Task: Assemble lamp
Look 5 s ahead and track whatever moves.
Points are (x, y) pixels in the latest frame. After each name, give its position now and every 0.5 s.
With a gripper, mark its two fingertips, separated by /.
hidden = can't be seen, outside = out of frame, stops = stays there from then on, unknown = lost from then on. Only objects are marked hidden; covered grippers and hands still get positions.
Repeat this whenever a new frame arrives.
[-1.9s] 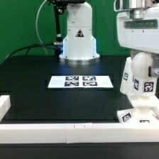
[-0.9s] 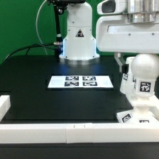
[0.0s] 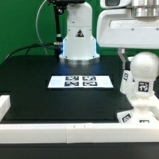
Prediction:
gripper: (131, 70)/outside (136, 69)/(153, 74) (142, 70)/(148, 74) (135, 69)/outside (128, 69)/outside (130, 69)/outside (132, 68)/(155, 73) (144, 68)/(150, 73) (137, 68)/(155, 74) (132, 69)/outside (125, 71)/outside

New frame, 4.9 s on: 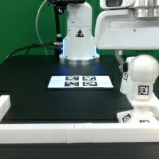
white lamp bulb: (143, 77) (140, 76) (139, 76) (139, 77) (138, 76) (140, 76) (141, 78) (143, 78) (150, 77) (147, 78) (144, 78)
white lamp base: (142, 113) (141, 113) (138, 113) (138, 113) (139, 113) (142, 113) stops
gripper: (127, 71)/outside (119, 67)/(154, 66) (124, 71)/(156, 70) (124, 71)/(152, 70) (125, 71)/(152, 71) (123, 70)/(153, 72) (129, 72)/(151, 76) (138, 72)/(148, 77) (153, 71)/(145, 76) (151, 72)/(141, 77) (145, 72)/(147, 77)

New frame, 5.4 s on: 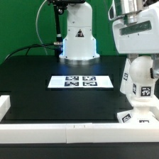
white lamp bulb: (144, 78) (144, 78) (144, 78) (144, 78) (145, 78) (144, 77) (143, 77) (143, 76) (142, 77) (142, 78) (139, 78)
white lamp base: (142, 113) (142, 113) (142, 113) (142, 113) (142, 113) (142, 113) (142, 112) (141, 112) (141, 112) (139, 112) (137, 113)
gripper: (138, 74)/(155, 77) (130, 75)/outside (126, 76)/outside (130, 76)/outside (130, 75)/(155, 73) (131, 75)/(153, 73) (129, 74)/outside (128, 74)/(158, 76) (135, 75)/(158, 78) (142, 76)/(151, 79) (144, 76)/(149, 79)

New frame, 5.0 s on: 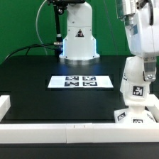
white conical lamp shade: (134, 77) (134, 77) (134, 77) (134, 77) (134, 77) (134, 77) (134, 77) (134, 77) (133, 77) (131, 77) (128, 78)
gripper: (144, 76)/(149, 79) (147, 58)/(157, 60) (146, 61)/(156, 63) outside (157, 39)/outside (136, 47)/outside (136, 48)/outside (119, 54)/(142, 51) (114, 57)/(137, 54) (109, 68)/(131, 66) (116, 67)/(124, 67)

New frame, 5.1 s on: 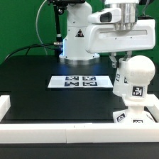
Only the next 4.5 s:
white lamp bulb: (139, 78) (139, 78) (139, 78) (139, 78) (139, 78) (139, 78) (138, 78) (136, 78) hidden hidden
white lamp base: (136, 113) (136, 113) (136, 113) (136, 113) (136, 113) (136, 113) (135, 113) (134, 113) (132, 113) (130, 113)
white conical lamp shade: (128, 78) (130, 66) (132, 54) (133, 42) (132, 31) (132, 23) (134, 37) (135, 57) (133, 71) (132, 83)
gripper: (119, 67)/(121, 67) (119, 57)/(120, 57) (122, 37)/(124, 37) (117, 19)/(119, 19) (120, 9)/(121, 9) (118, 5)/(120, 5) (119, 18)/(121, 19) (121, 39)/(123, 40) (119, 52)/(121, 52) (108, 48)/(131, 51)

